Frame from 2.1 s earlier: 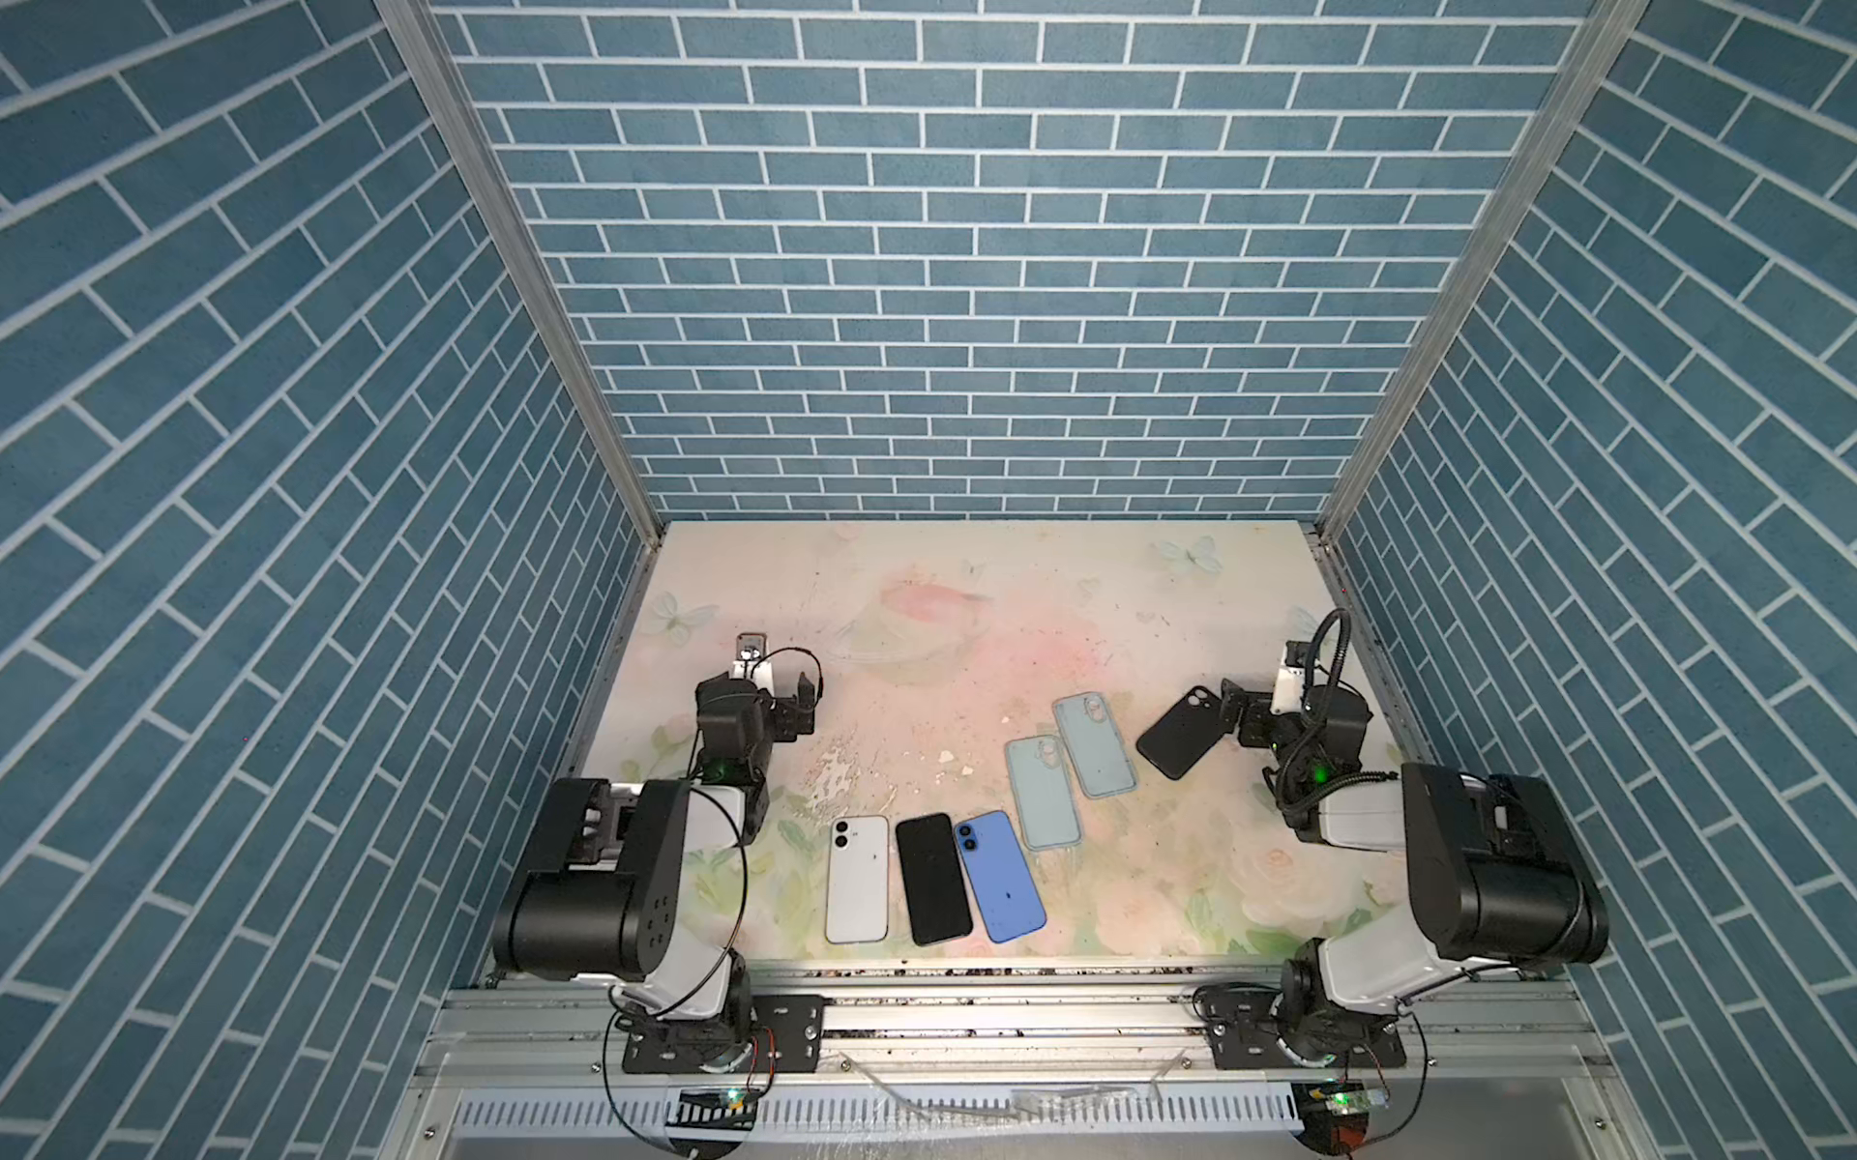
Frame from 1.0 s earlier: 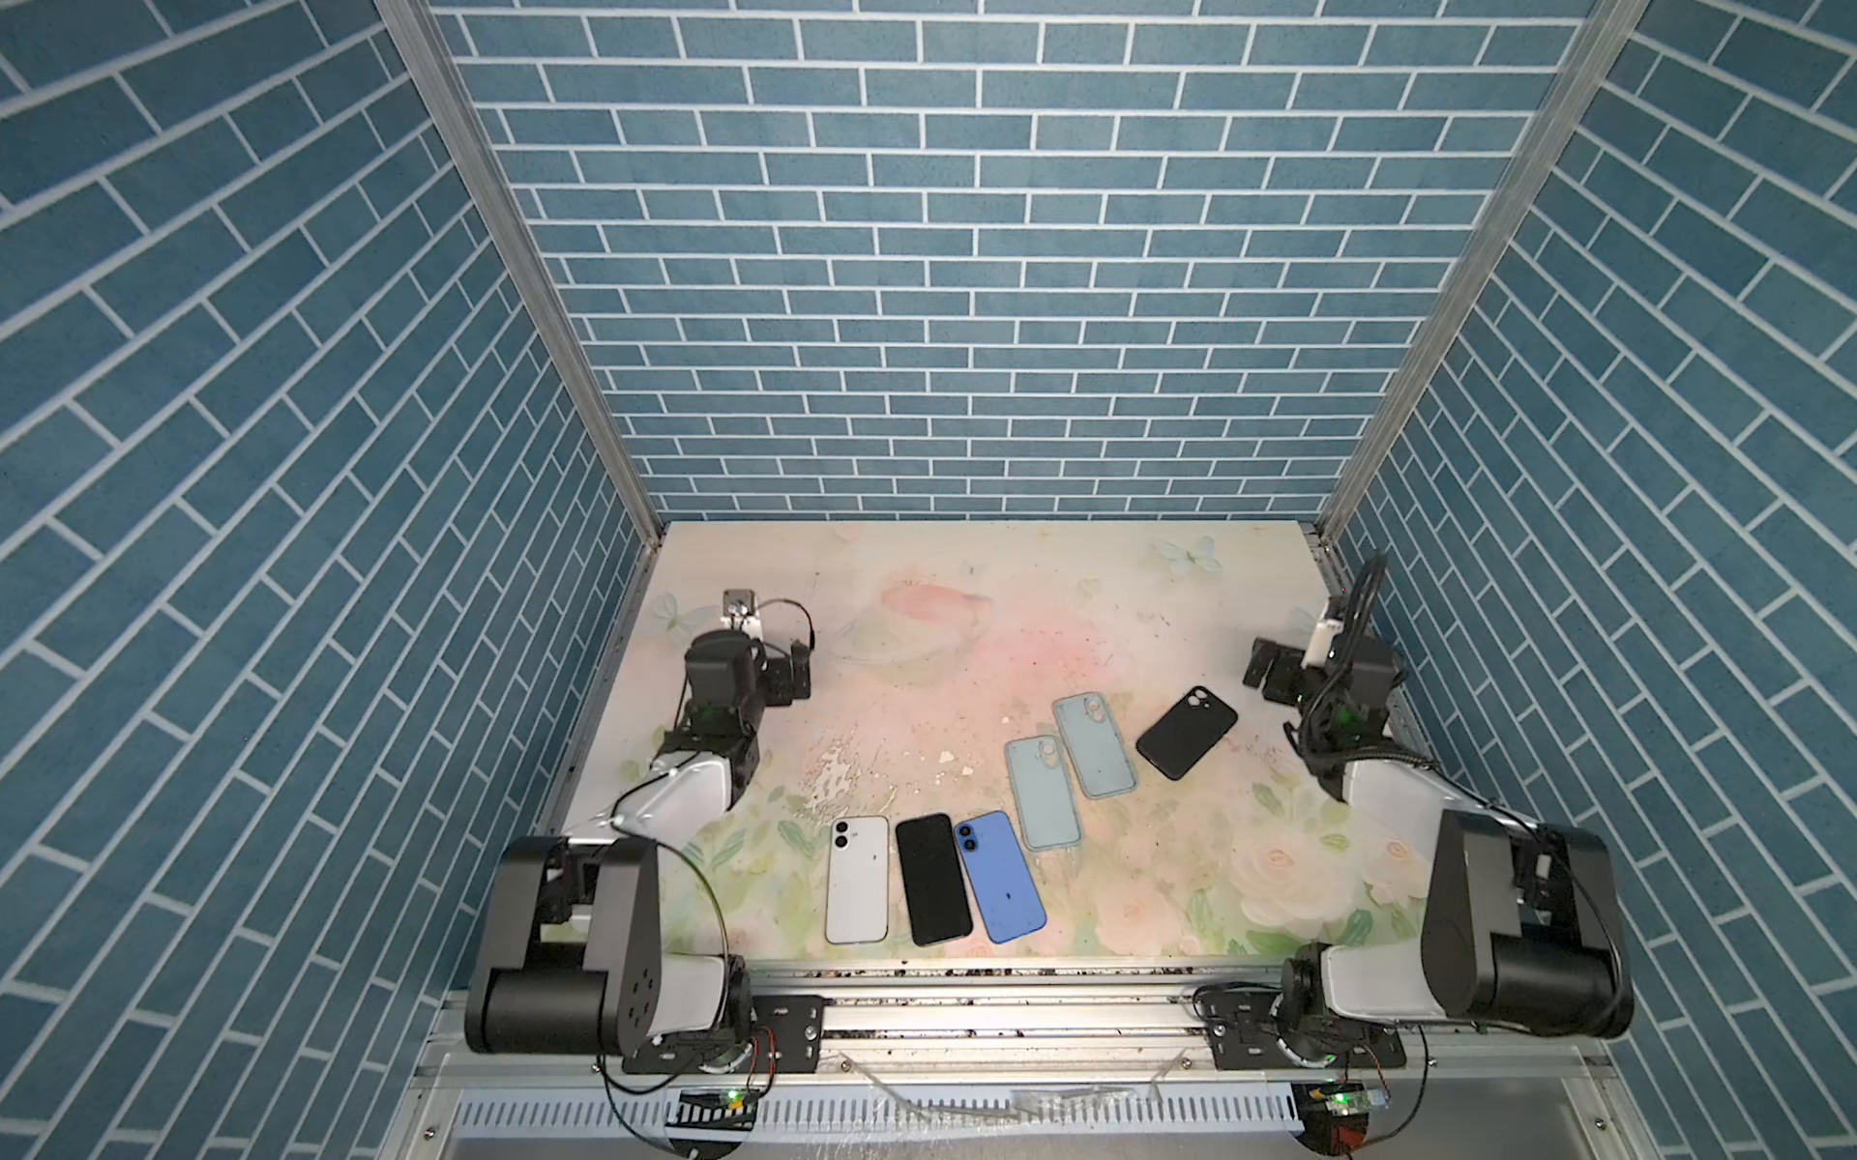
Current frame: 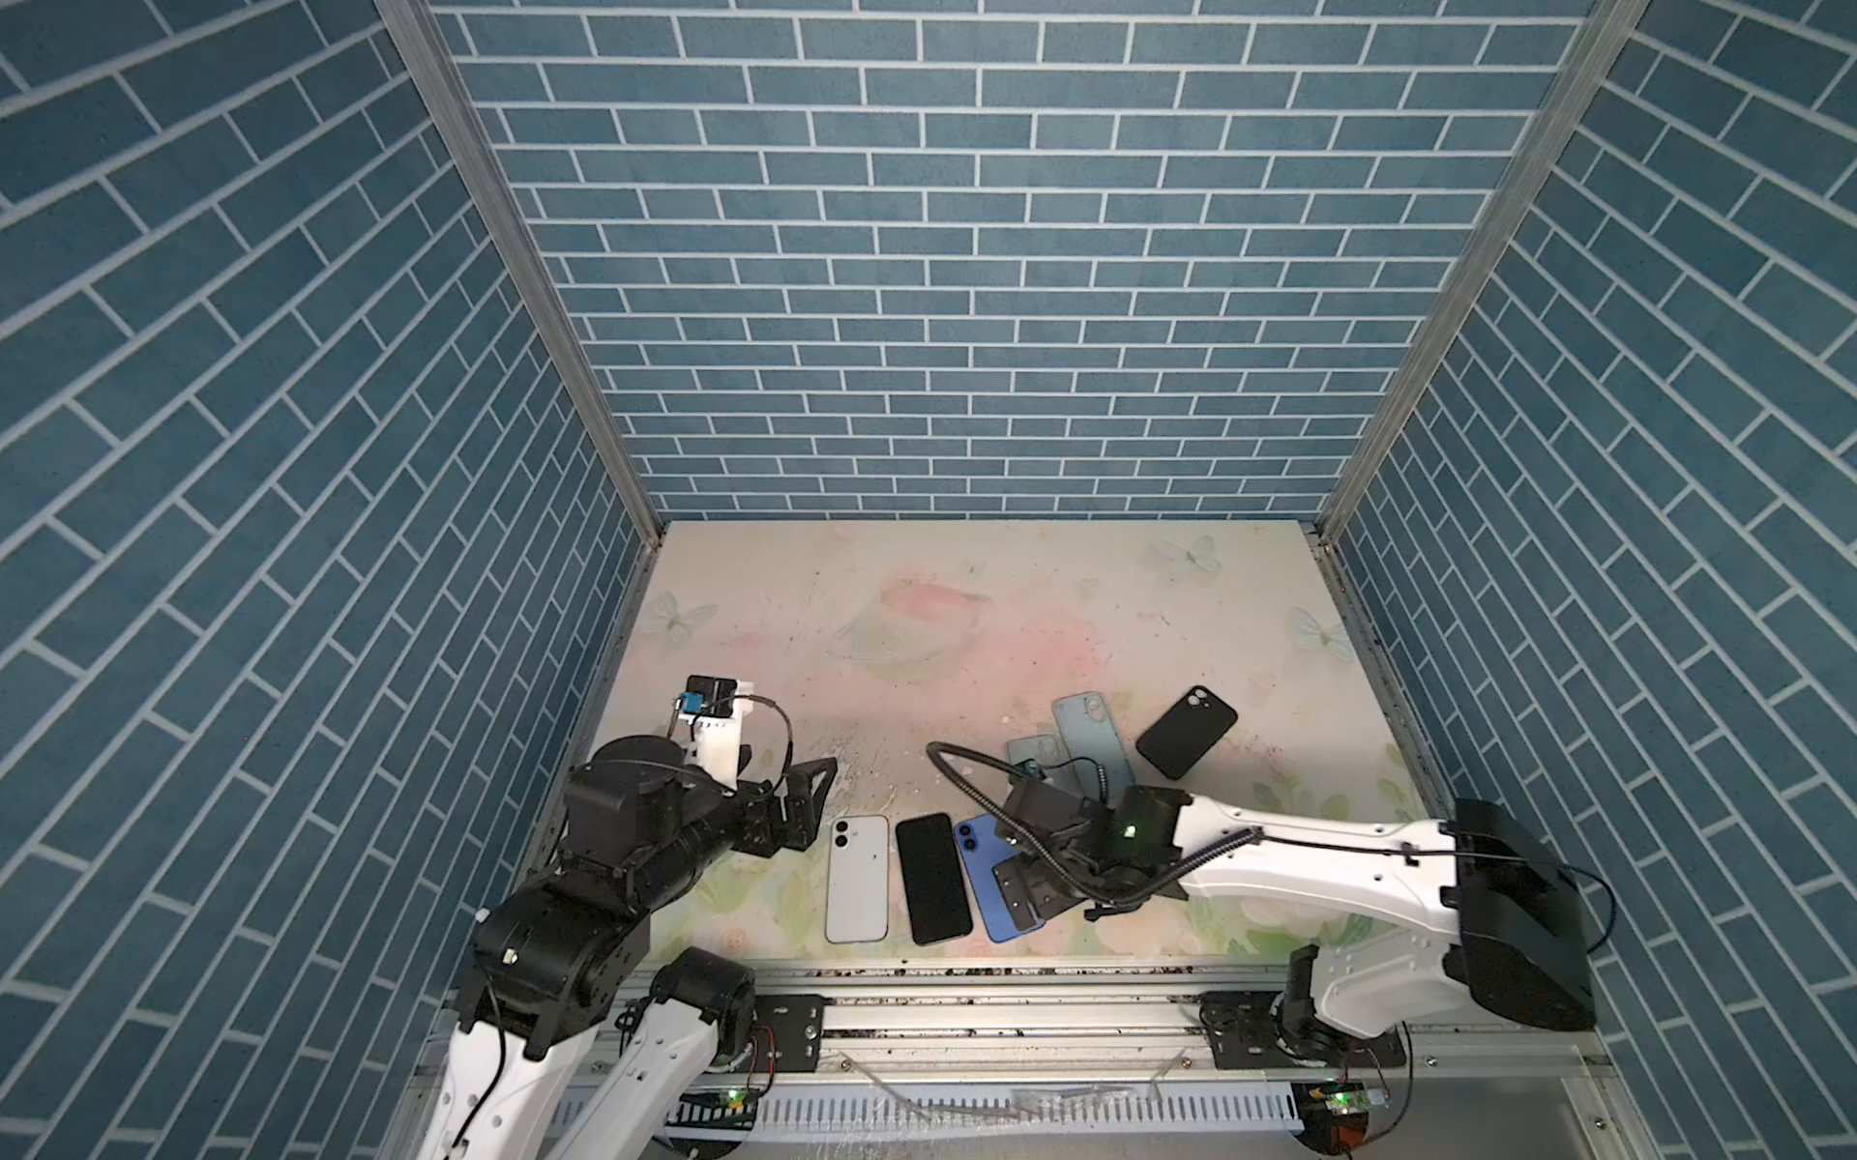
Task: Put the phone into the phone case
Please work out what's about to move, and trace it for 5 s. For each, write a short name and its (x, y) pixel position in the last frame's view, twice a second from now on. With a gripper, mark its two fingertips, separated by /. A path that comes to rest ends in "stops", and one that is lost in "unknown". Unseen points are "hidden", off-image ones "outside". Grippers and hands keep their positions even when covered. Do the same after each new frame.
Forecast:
blue phone: (1001, 873) (1001, 873) (1004, 878) (1007, 882) (1007, 884) (1007, 884) (1008, 884) (1008, 864) (997, 794) (1033, 792) (1064, 809)
robot's left gripper: (755, 749)/(835, 763) (745, 758)/(827, 767) (741, 757)/(823, 764) (776, 764)/(851, 761) (856, 790)/(902, 763) (838, 777)/(891, 753) (831, 770)/(890, 751) (822, 762)/(884, 745) (799, 735)/(867, 720) stops
robot's right gripper: (1007, 893)/(1075, 860) (980, 924)/(1047, 883) (989, 923)/(1042, 896) (1010, 906)/(1060, 883) (1050, 857)/(1092, 844) (993, 878)/(1065, 855) (976, 884)/(1048, 865) (980, 864)/(1036, 854) (960, 781)/(1008, 766) (1000, 776)/(1050, 759) (1035, 808)/(1074, 776)

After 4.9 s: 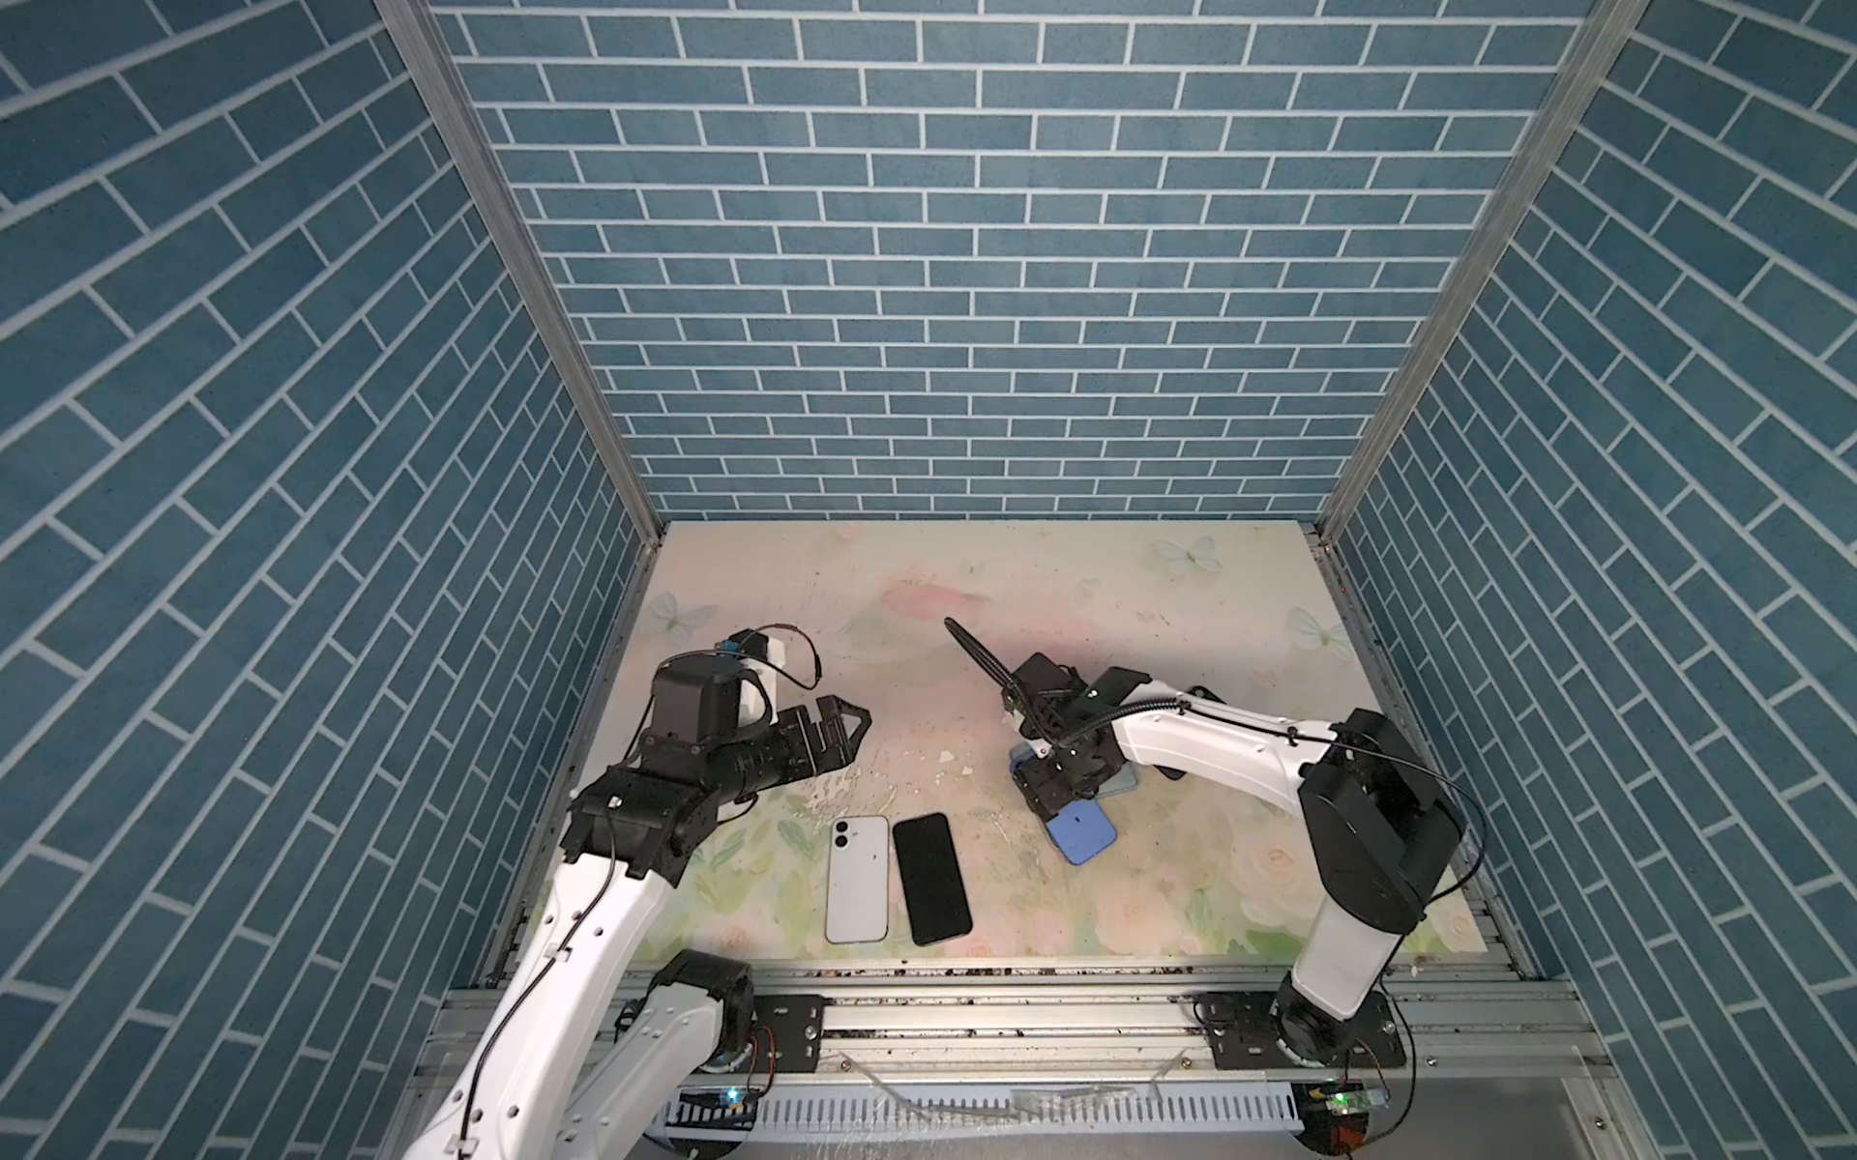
blue phone: (1065, 809) (1059, 806) (1059, 806) (1060, 805) (1064, 801) (1065, 800) (1061, 798) (1056, 795) (1055, 790) (1034, 752) (1007, 639)
robot's left gripper: (804, 736)/(867, 717) (805, 741)/(868, 719) (805, 740)/(867, 719) (805, 741)/(867, 718) (806, 741)/(868, 718) (805, 741)/(868, 718) (856, 748)/(894, 727) (990, 765)/(1022, 749) (1036, 739)/(1042, 736) (1005, 704)/(1010, 701) (964, 603)/(966, 600)
robot's right gripper: (1033, 804)/(1074, 776) (1031, 809)/(1063, 770) (1044, 823)/(1079, 773) (1063, 832)/(1093, 790) (1061, 828)/(1100, 782) (1053, 818)/(1086, 781) (1054, 790)/(1093, 756) (1031, 812)/(1069, 780) (1037, 808)/(1076, 776) (1052, 784)/(1102, 750) (1082, 682)/(1095, 691)

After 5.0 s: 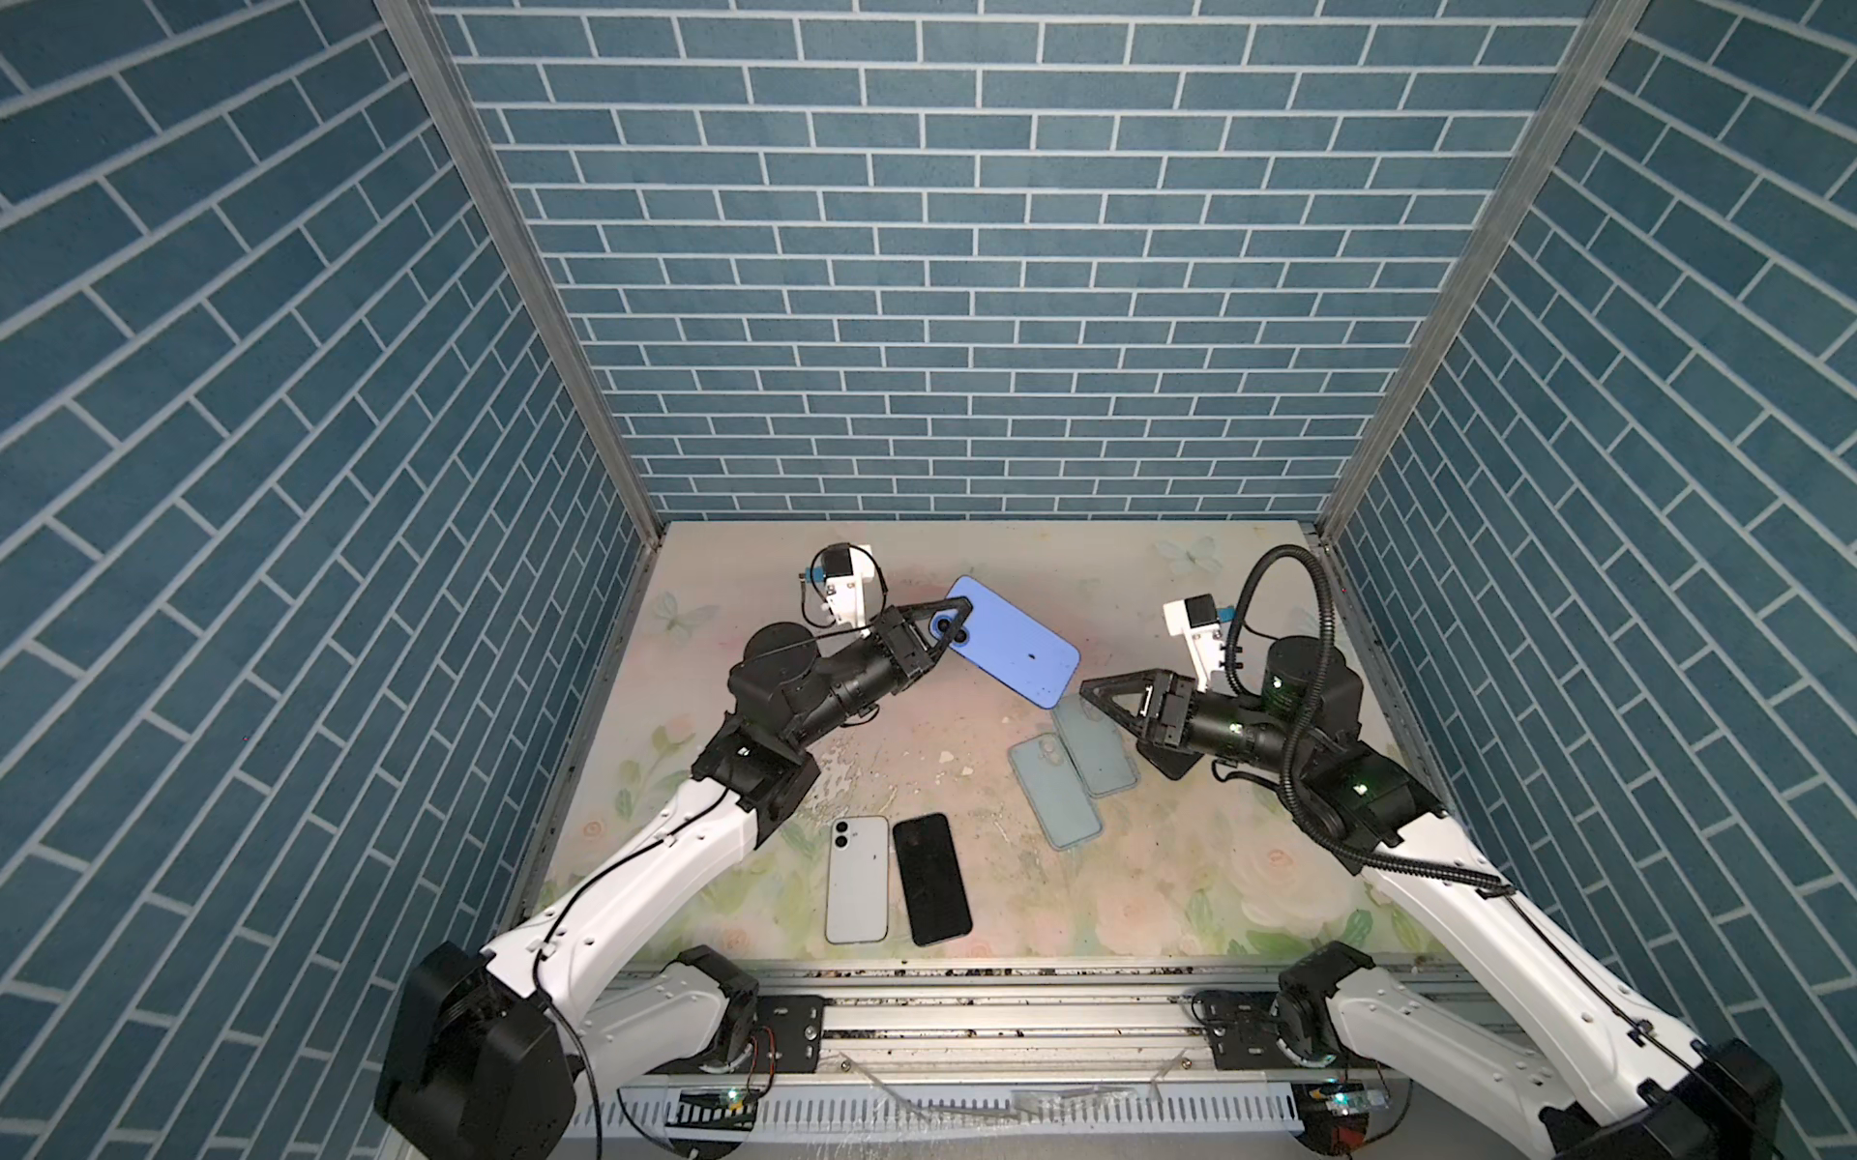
blue phone: (1007, 641) (1002, 619) (1009, 609) (1016, 615) (1030, 629) (1158, 629) (1174, 746) (1168, 763) (1154, 764) (1120, 771) (1056, 803)
light blue phone case: (1056, 789) (1056, 789) (1056, 789) (1056, 789) (1056, 789) (1056, 789) (1056, 789) (1052, 785) (1028, 771) (986, 771) (963, 760)
robot's left gripper: (964, 605)/(967, 602) (951, 587)/(952, 584) (956, 579)/(956, 575) (963, 585)/(963, 582) (980, 600)/(981, 592) (950, 666)/(982, 662) (1018, 747)/(1042, 759) (1020, 747)/(1033, 755) (995, 738)/(1008, 745) (935, 751)/(950, 757) (906, 694)/(926, 697)
robot's right gripper: (1083, 688)/(1098, 695) (1076, 642)/(1071, 650) (1075, 638)/(1070, 644) (1072, 644)/(1069, 650) (1072, 646)/(1071, 647) (1183, 647)/(1187, 647) (1198, 773)/(1202, 770) (1204, 784)/(1208, 780) (1191, 781)/(1194, 777) (1160, 785)/(1163, 781) (1105, 810)/(1105, 804)

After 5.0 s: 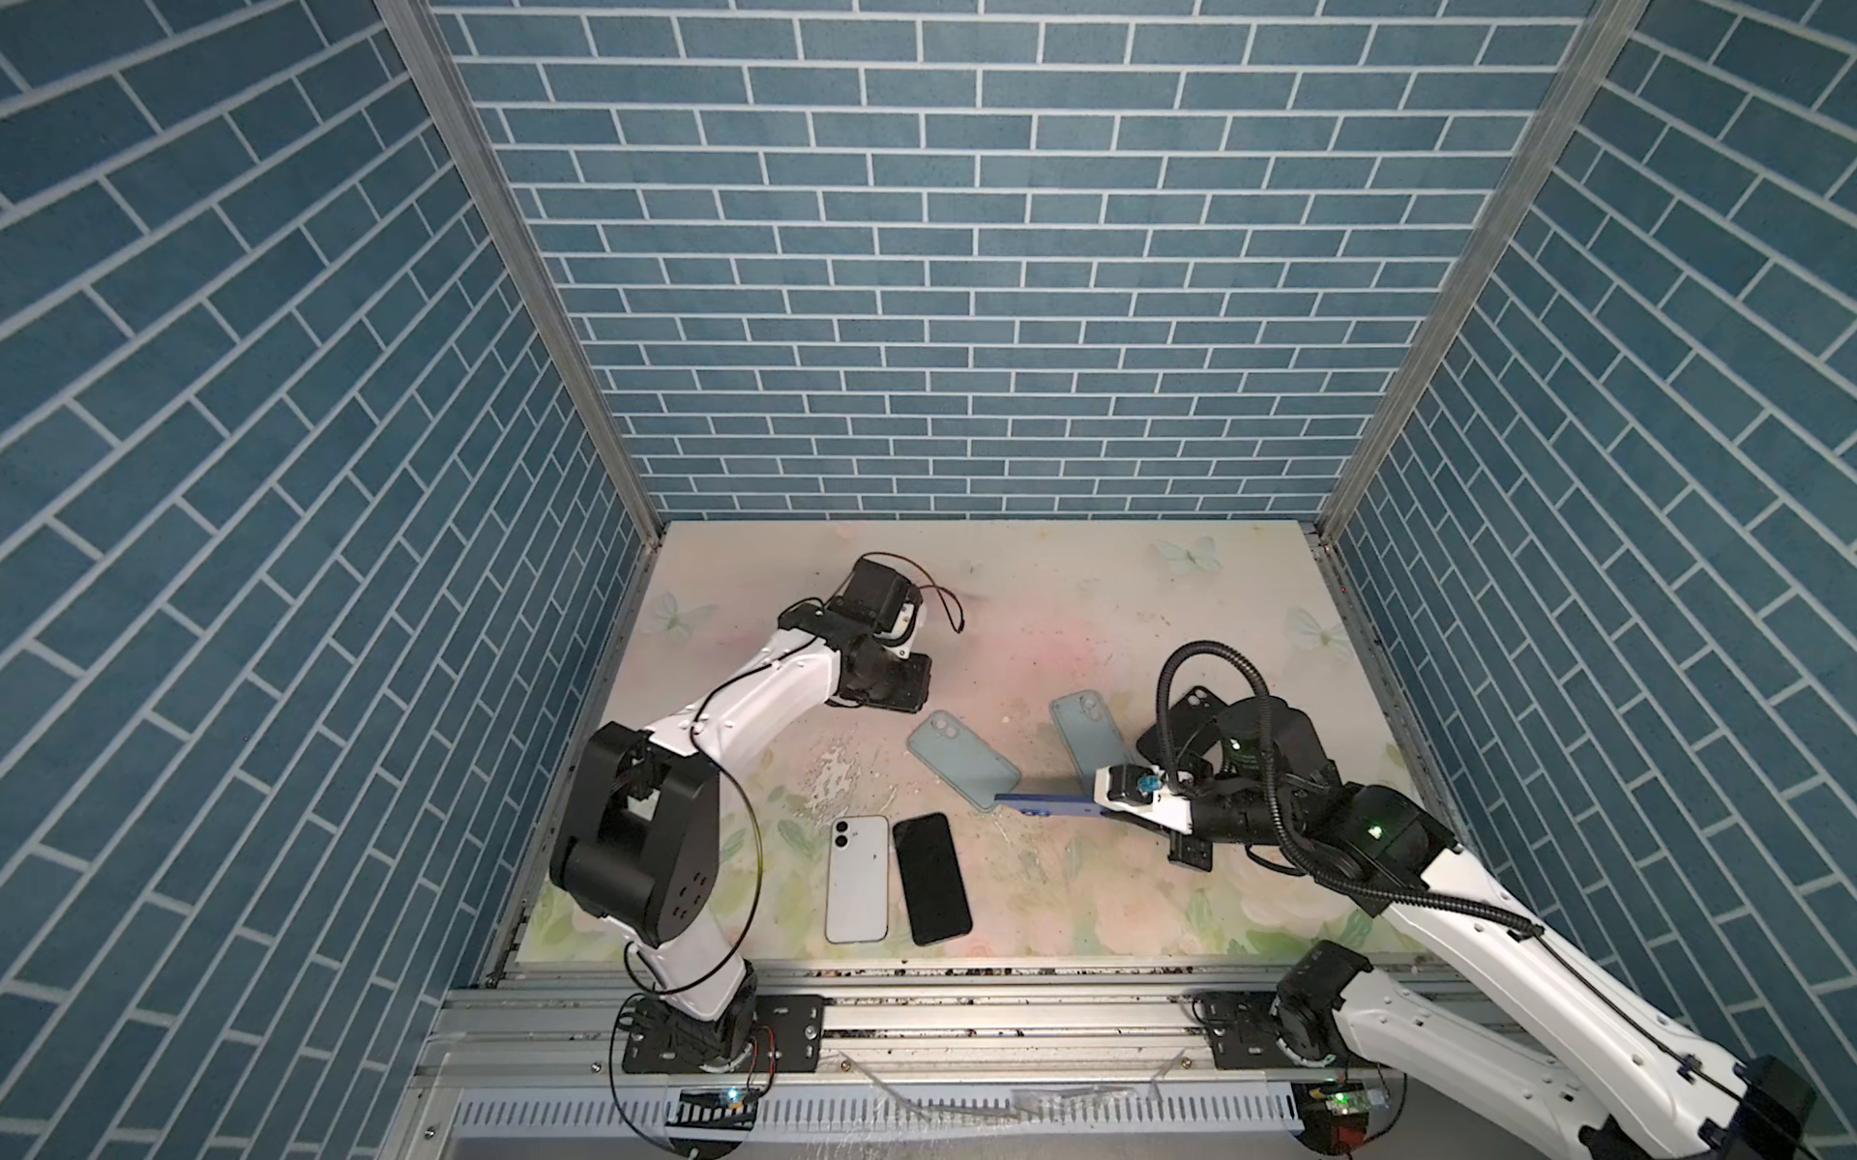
blue phone: (1056, 803) (1030, 774) (1003, 757) (993, 759) (986, 764) (979, 770) (978, 772) stops
robot's left gripper: (906, 694)/(926, 697) (884, 701)/(903, 698) (889, 725)/(913, 719) (901, 740)/(926, 729) (905, 748)/(930, 734) (908, 687)/(934, 677) (919, 722)/(944, 711) (925, 729)/(951, 719) (928, 727)/(953, 717) (950, 721)/(974, 710) (949, 716)/(973, 706)
robot's right gripper: (1105, 810)/(1105, 804) (1052, 782)/(1050, 778) (1018, 763)/(1016, 760) (1002, 774)/(1000, 770) (999, 778)/(998, 775) (995, 784)/(993, 780) stops

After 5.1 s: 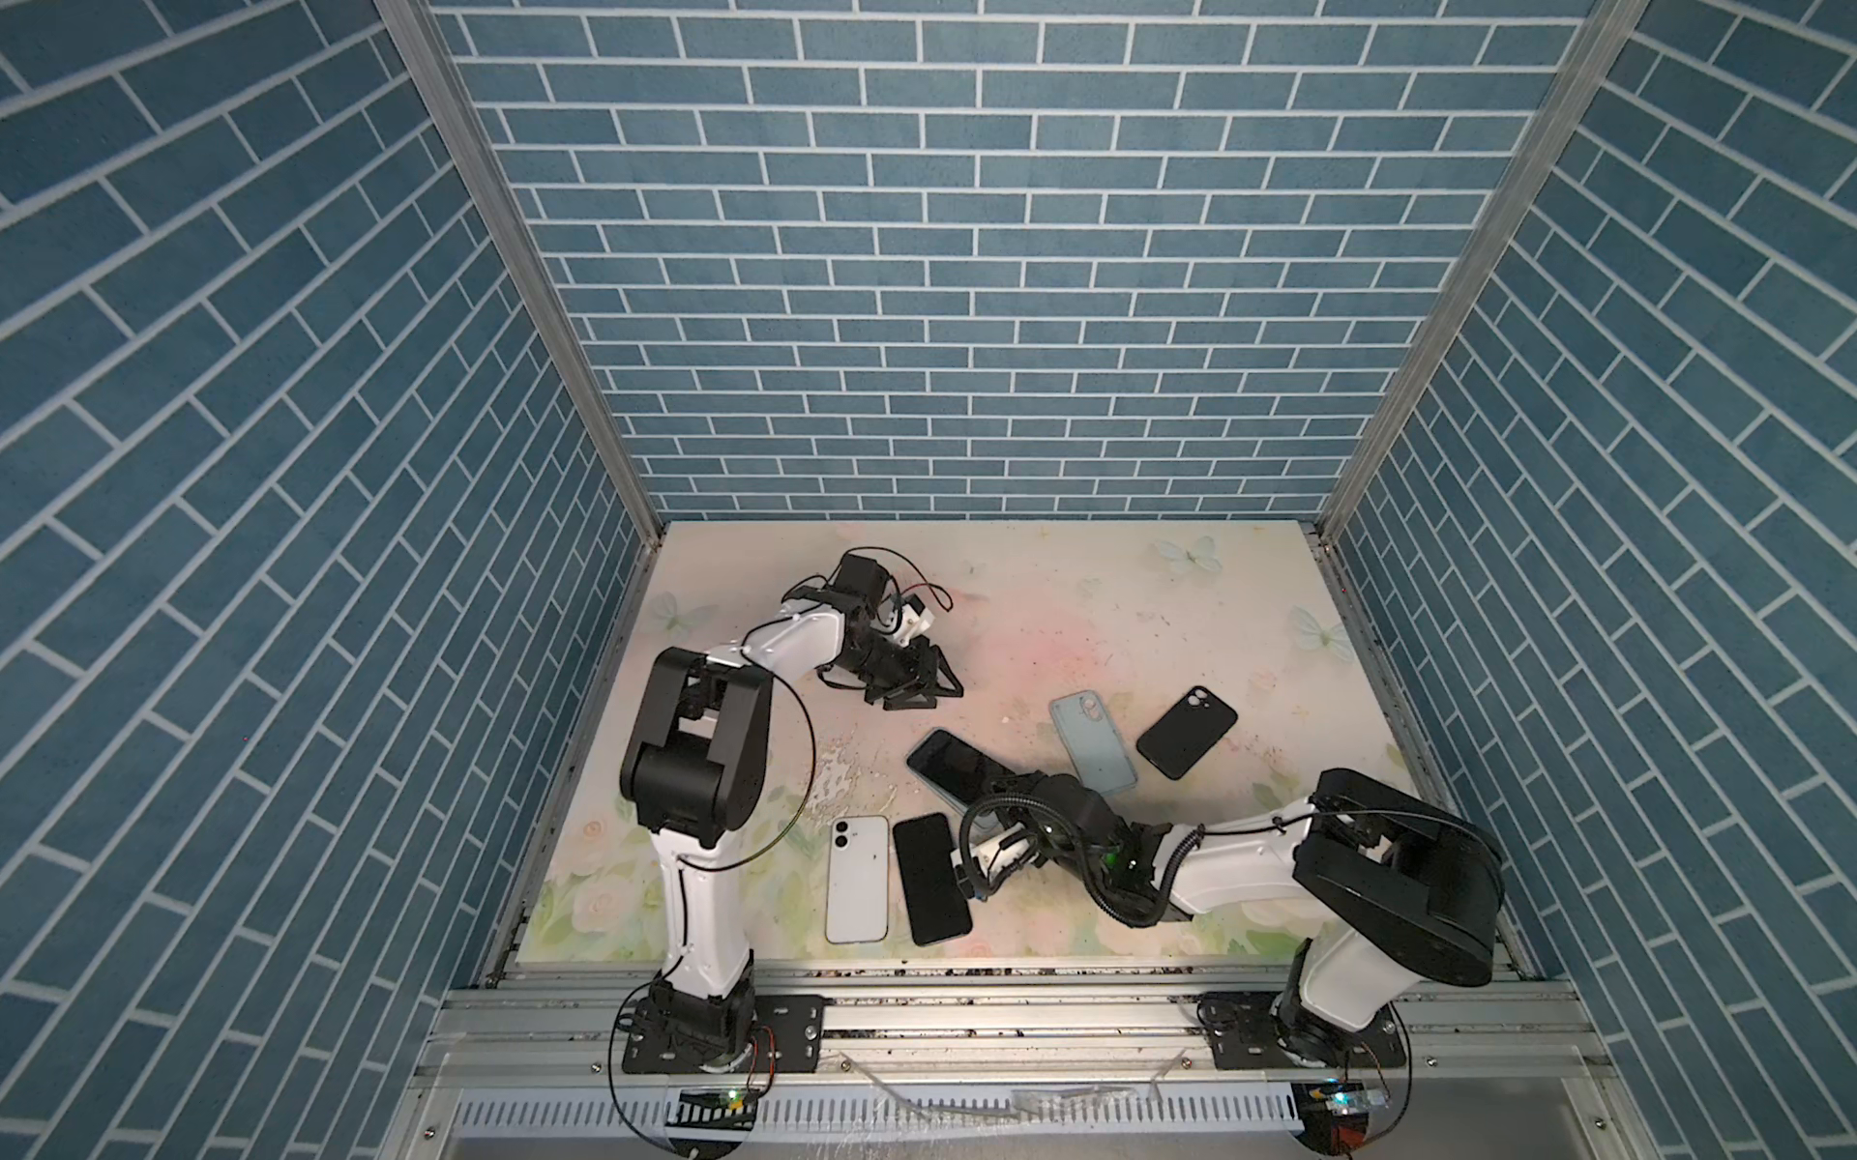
blue phone: (963, 774) (963, 775) (963, 777) (963, 777) (966, 778) (968, 779) (981, 788) (1010, 808) (1018, 796) (1028, 782) (1033, 777)
light blue phone case: (963, 774) (963, 775) (963, 777) (963, 777) (966, 778) (968, 779) (981, 788) (1010, 808) (1018, 798) (1028, 785) (1033, 780)
robot's left gripper: (937, 702)/(962, 692) (905, 691)/(930, 680) (900, 697)/(926, 686) (916, 726)/(944, 719) (926, 759)/(955, 754) (905, 744)/(938, 742) (932, 759)/(963, 754) (950, 794)/(981, 787) (960, 793)/(991, 787) (971, 779)/(1002, 774) (973, 765)/(1004, 763)
robot's right gripper: (993, 792)/(987, 781) (1011, 814)/(993, 779) (1038, 835)/(1034, 772) (1033, 720)/(1093, 688) (1033, 787)/(1078, 802) (1028, 797)/(1069, 819) (1041, 800)/(1079, 826) (1065, 825)/(1090, 845) (1047, 805)/(1068, 826) (1063, 772)/(1089, 794) (1089, 761)/(1125, 780)

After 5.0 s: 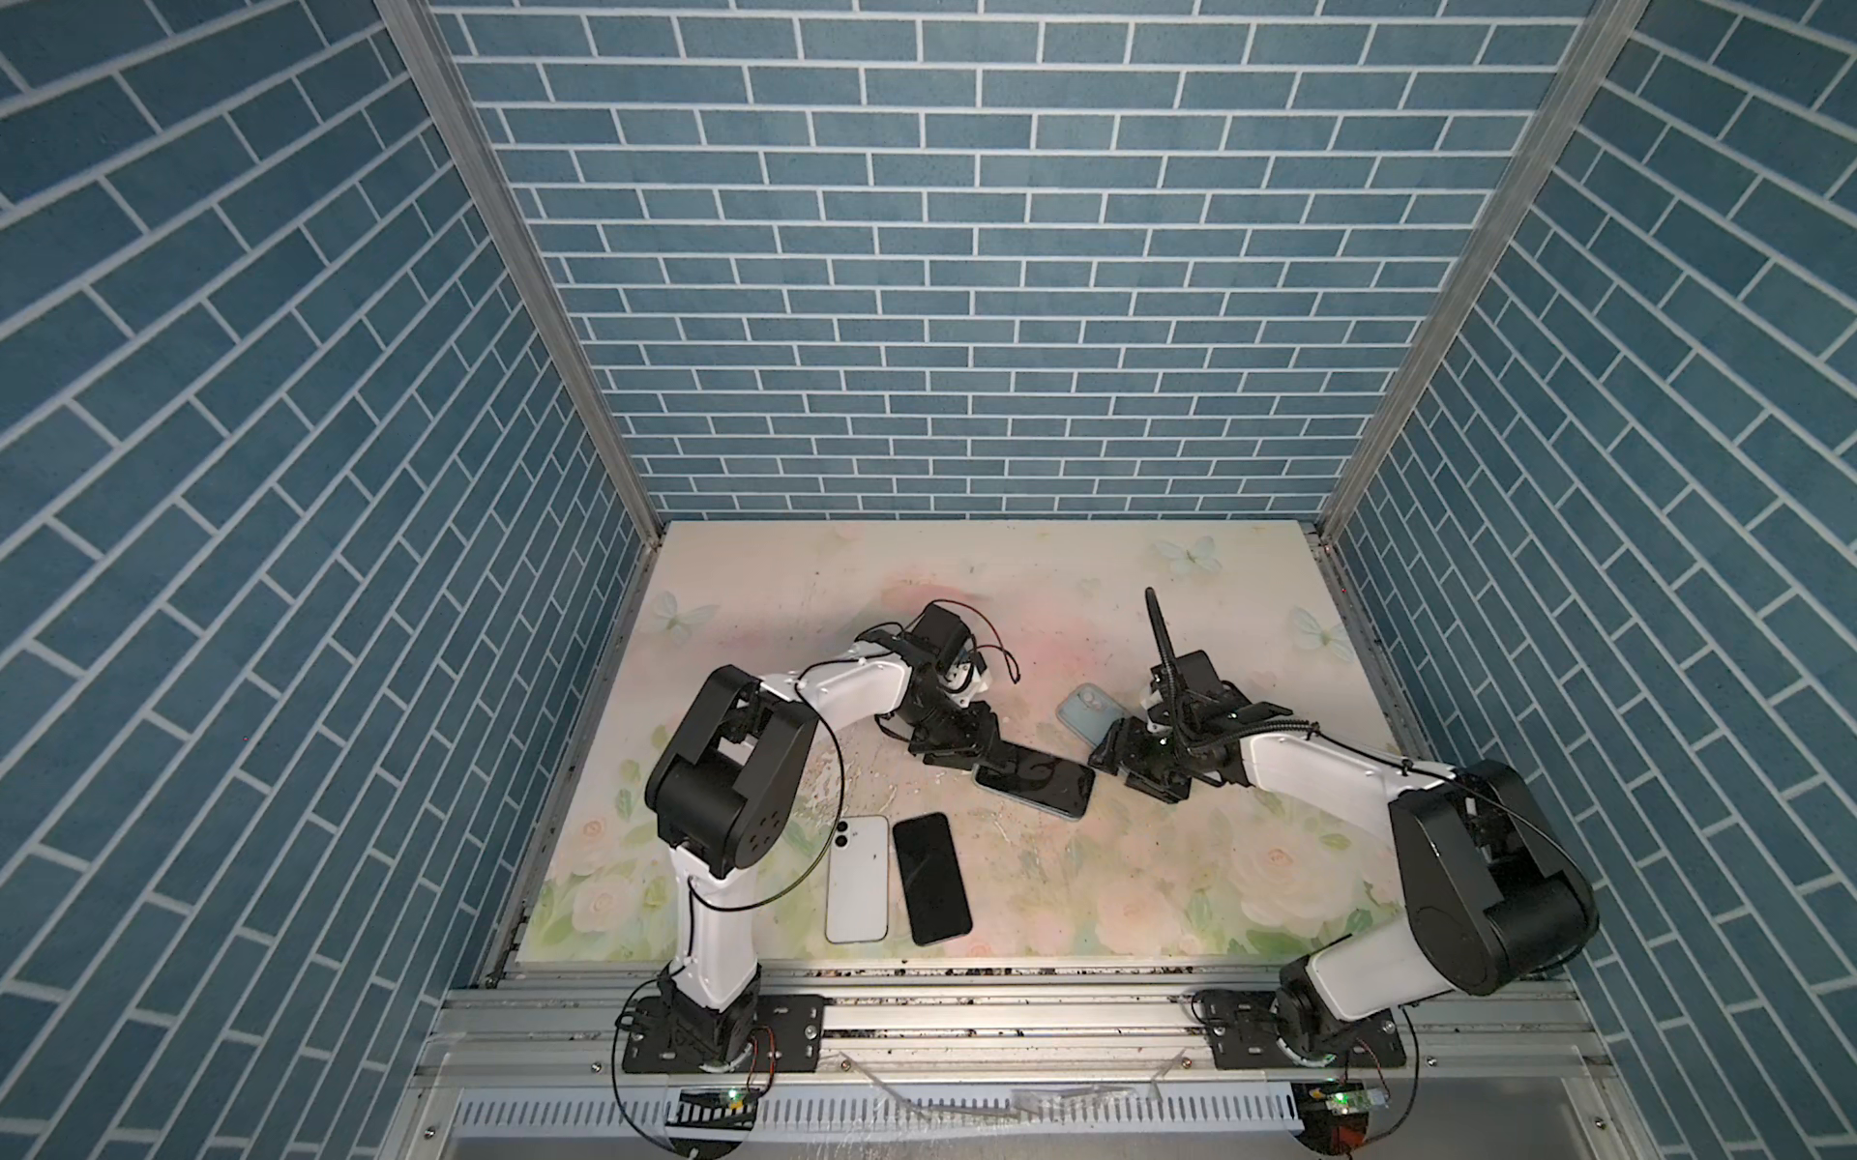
robot's right gripper: (1089, 761)/(1125, 780) (1089, 788)/(1103, 796) (1079, 796)/(1089, 801) (1076, 792)/(1082, 795) (1102, 782)/(1113, 785) (1077, 802)/(1087, 806) (1071, 803)/(1080, 806) (1071, 803)/(1079, 807) (1072, 803)/(1074, 804) (1068, 806)/(1071, 807) (1078, 774)/(1088, 775)

